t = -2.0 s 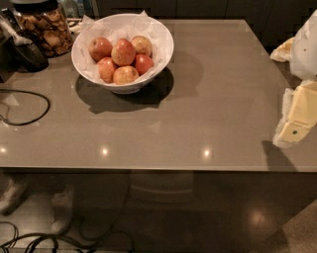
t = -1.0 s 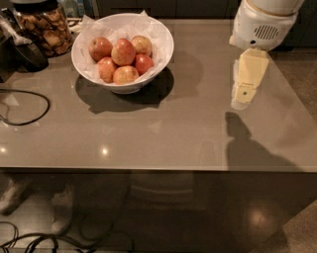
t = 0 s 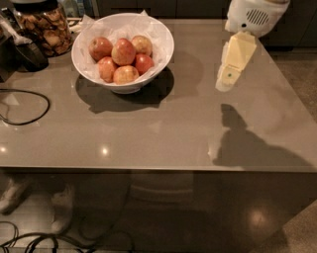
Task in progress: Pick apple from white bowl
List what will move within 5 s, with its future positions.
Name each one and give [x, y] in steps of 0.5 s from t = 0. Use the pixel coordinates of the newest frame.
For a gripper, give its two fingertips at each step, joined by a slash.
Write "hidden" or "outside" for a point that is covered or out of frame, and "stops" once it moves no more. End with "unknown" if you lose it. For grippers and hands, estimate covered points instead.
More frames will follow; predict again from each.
robot gripper: [222, 88]/[227, 28] [208, 79]/[217, 22] [194, 70]/[206, 17] [183, 62]/[197, 13] [175, 59]/[190, 11] [165, 56]/[180, 9] [150, 52]/[164, 8] [145, 51]/[159, 7] [138, 49]/[151, 6] [129, 47]/[142, 5] [117, 45]/[133, 4]

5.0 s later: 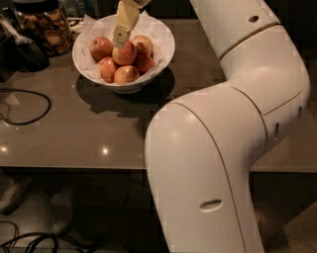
robot gripper: [117, 45]/[133, 4] [109, 50]/[129, 10] [106, 54]/[131, 17] [114, 60]/[137, 27] [120, 65]/[141, 34] [123, 65]/[142, 35] [123, 64]/[141, 37] [121, 63]/[139, 34] [115, 63]/[137, 27] [115, 62]/[137, 26] [114, 60]/[137, 26]

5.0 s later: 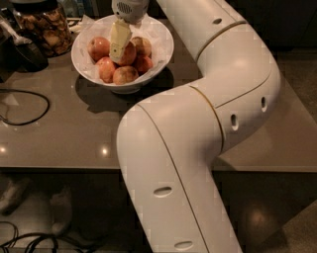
red-yellow apple: [124, 53] [124, 53] [124, 53] [125, 52] [129, 50] [130, 50] [130, 50] [130, 50] [130, 47] [129, 42] [128, 36]
robot gripper: [114, 60]/[137, 26] [115, 62]/[136, 29] [116, 63]/[136, 33] [115, 65]/[136, 36] [110, 69]/[138, 37] [117, 68]/[137, 39] [122, 62]/[136, 42] [122, 61]/[136, 42] [122, 58]/[136, 39] [120, 53]/[136, 34] [118, 45]/[135, 28]

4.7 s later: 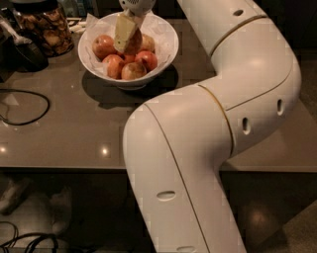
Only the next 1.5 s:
red-yellow apple: [129, 41] [127, 33] [126, 25] [120, 19]
robot gripper: [120, 51]/[136, 33] [118, 42]/[134, 25] [115, 34]/[133, 17] [111, 28]/[128, 11]

